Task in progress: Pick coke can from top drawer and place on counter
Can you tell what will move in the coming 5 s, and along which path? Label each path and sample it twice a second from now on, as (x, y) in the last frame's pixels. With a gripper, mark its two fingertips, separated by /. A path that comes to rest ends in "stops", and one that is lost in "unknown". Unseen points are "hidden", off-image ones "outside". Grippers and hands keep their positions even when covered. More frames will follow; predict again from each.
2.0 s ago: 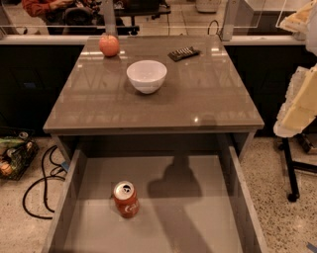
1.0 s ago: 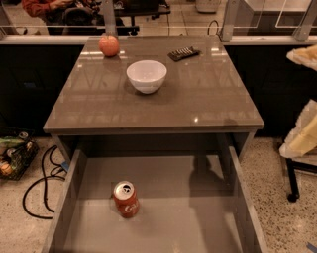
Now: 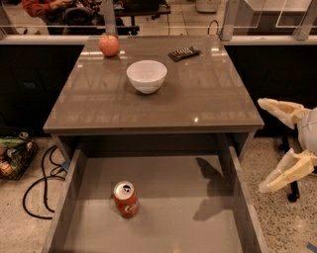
white robot gripper with yellow fingers: (259, 101)/(261, 189) (257, 104)/(259, 190) (242, 118)/(244, 200) (223, 134)/(227, 211) (208, 148)/(209, 220) (195, 159)/(195, 227) (190, 164)/(187, 230) (177, 161)/(173, 225) (166, 161)/(160, 222) (157, 162)/(151, 222) (148, 163)/(141, 226)

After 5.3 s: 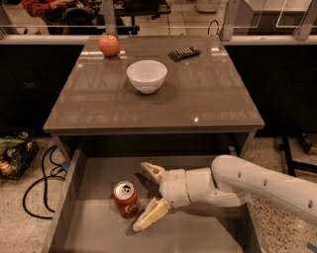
red coke can: (126, 199) (125, 200) (123, 202) (122, 202) (122, 203) (123, 200) (132, 189) (146, 174) (158, 157) (167, 134) (167, 100)
white robot gripper with yellow fingers: (142, 165)/(135, 228) (131, 174)/(125, 220) (119, 184)/(115, 212) (119, 184)/(115, 212) (119, 184)/(114, 211) (120, 180)/(115, 207) (130, 169)/(125, 197) (144, 154)/(137, 182) (157, 135)/(149, 163) (166, 112)/(156, 139) (166, 79)/(154, 103)

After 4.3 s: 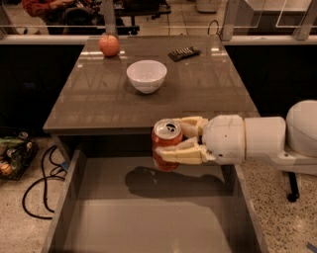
red coke can: (167, 145) (167, 112) (162, 82) (170, 79) (187, 72) (205, 68) (215, 72) (213, 80) (211, 84) stops
white robot gripper with yellow fingers: (166, 123)/(156, 151) (166, 90)/(155, 115) (161, 60)/(150, 83) (168, 58)/(157, 80) (186, 53)/(174, 72) (204, 51)/(193, 67) (215, 57)/(204, 71) (213, 66)/(203, 78) (212, 70)/(202, 82) stops

